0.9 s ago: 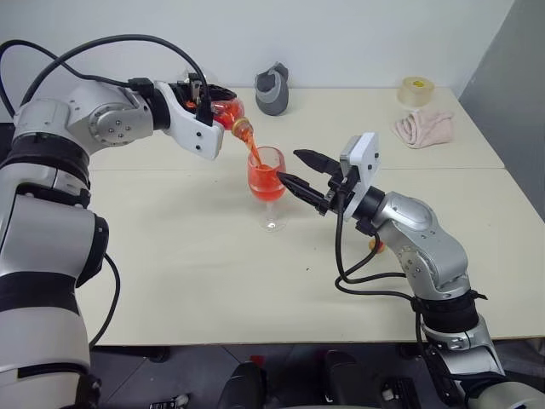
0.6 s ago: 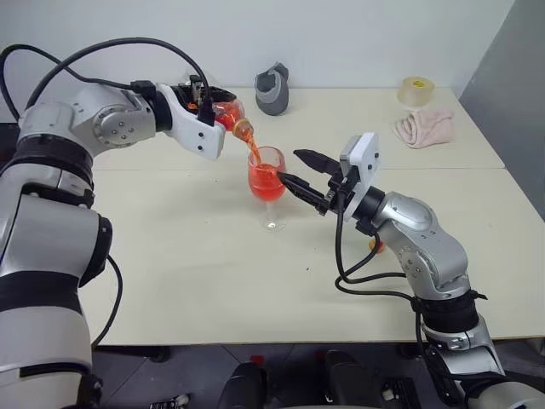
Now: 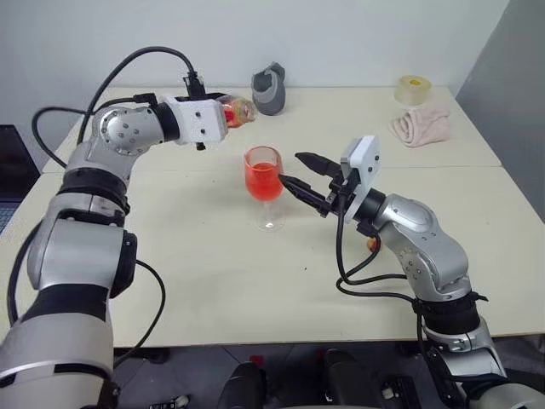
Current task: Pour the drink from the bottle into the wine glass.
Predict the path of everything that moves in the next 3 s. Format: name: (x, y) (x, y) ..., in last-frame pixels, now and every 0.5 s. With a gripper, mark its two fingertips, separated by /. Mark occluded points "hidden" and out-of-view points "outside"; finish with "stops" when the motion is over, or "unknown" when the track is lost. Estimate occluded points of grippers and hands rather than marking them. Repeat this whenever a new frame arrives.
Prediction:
clear plastic bottle of red drink: (215, 112) (167, 112) (170, 181) (173, 187) (175, 184) stops
left gripper: (227, 95)/(221, 127) (149, 100)/(181, 104) (153, 169)/(179, 168) (154, 174)/(180, 173) (158, 171)/(185, 170) (156, 187)/(195, 187) (159, 204)/(198, 204)
right gripper: (278, 176)/(295, 154) (288, 215)/(300, 191) (284, 249)/(291, 220) (289, 249)/(298, 225) (288, 256)/(305, 222) (288, 256)/(306, 222) (290, 259)/(308, 225)

